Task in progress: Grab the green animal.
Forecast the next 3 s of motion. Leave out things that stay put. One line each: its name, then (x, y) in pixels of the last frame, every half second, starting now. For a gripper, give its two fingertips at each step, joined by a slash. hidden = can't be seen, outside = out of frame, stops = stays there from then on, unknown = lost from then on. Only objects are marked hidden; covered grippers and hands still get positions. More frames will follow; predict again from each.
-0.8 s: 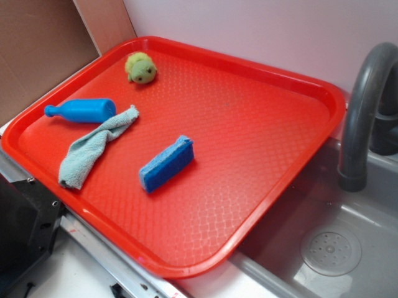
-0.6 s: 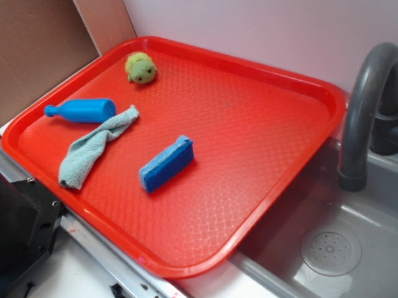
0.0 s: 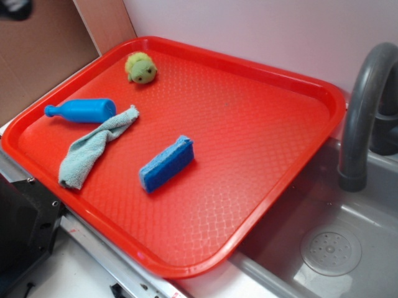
green plush turtle: (141, 68) (141, 68) (141, 68) (141, 68) (136, 69) (126, 70) (112, 42)
robot's right gripper: outside/(27, 12) (49, 28)/(98, 9) (84, 42)/(126, 25) (108, 61)/(146, 49) (115, 71)/(147, 62) (115, 74)/(138, 69) (107, 35)/(132, 34)

